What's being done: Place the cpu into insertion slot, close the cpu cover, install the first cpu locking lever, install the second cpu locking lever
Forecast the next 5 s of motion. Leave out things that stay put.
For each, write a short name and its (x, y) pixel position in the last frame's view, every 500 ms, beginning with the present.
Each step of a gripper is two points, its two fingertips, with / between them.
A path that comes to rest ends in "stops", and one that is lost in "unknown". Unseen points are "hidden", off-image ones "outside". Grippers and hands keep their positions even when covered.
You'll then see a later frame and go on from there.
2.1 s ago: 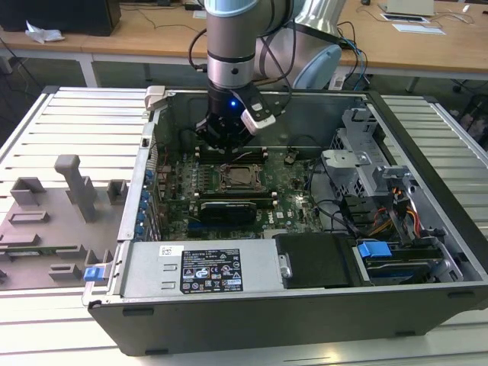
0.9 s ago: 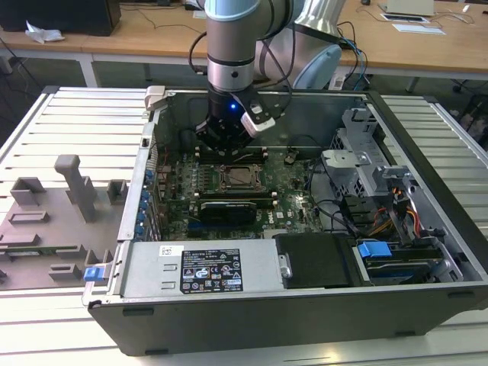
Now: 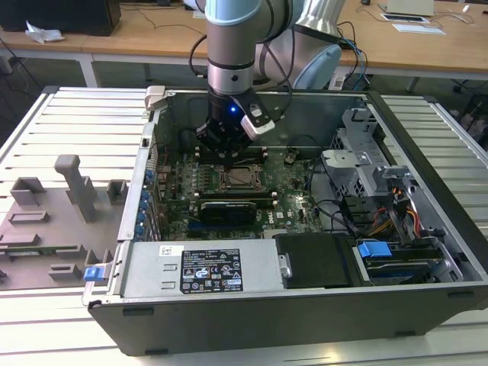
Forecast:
gripper: (228, 166)/(228, 166) (228, 166)/(228, 166) (231, 166)/(230, 166) (233, 163)/(233, 163) (235, 161)/(234, 162) (238, 161)/(238, 161) (243, 161)/(242, 161) stops

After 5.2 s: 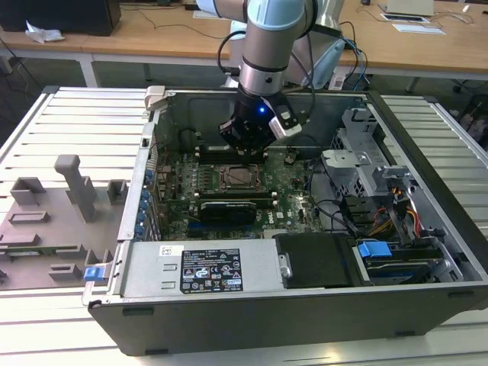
gripper: (245, 162)/(245, 162) (245, 161)/(245, 161) (246, 170)/(245, 170) (246, 169)/(246, 169) (247, 161)/(247, 161) (248, 155)/(247, 155) (248, 152)/(248, 152) (248, 152)/(248, 152) (248, 152)/(248, 152) (248, 153)/(248, 153) (249, 162)/(249, 162)

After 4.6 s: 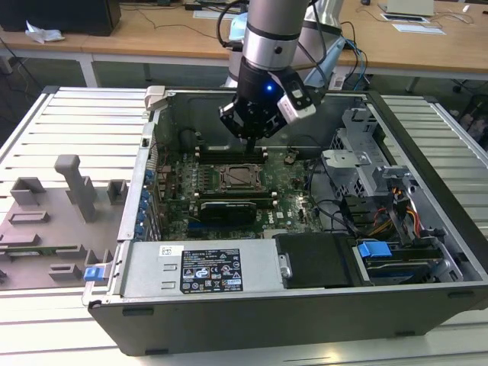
gripper: (248, 154)/(248, 154) (249, 164)/(249, 164) (250, 169)/(249, 169) (248, 180)/(248, 180) (247, 183)/(247, 183) (246, 186)/(246, 186) (245, 186)/(244, 186) (252, 184)/(251, 184) (246, 184)/(246, 184) (240, 187)/(239, 187) (232, 191)/(232, 191)

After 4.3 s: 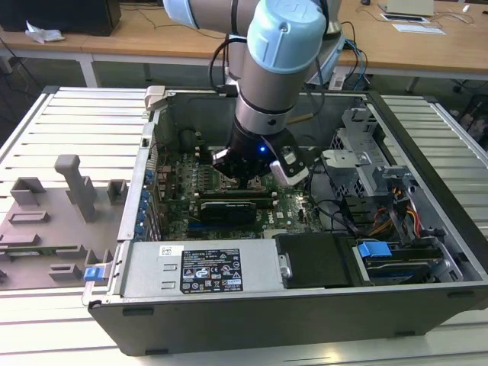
gripper: (242, 186)/(242, 186) (235, 190)/(235, 190) (230, 192)/(229, 192) (221, 191)/(221, 191) (218, 190)/(217, 190) (217, 188)/(217, 188) (218, 188)/(218, 188) (218, 189)/(218, 189) (218, 188)/(218, 188) (227, 186)/(227, 186) (232, 186)/(232, 186)

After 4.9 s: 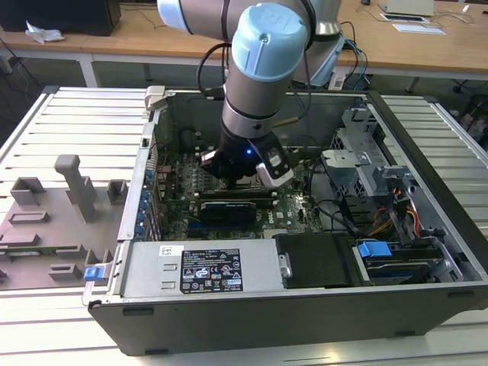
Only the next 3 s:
gripper: (232, 186)/(231, 186) (235, 188)/(235, 188) (237, 182)/(237, 182) (239, 173)/(239, 173) (239, 167)/(239, 167) stops

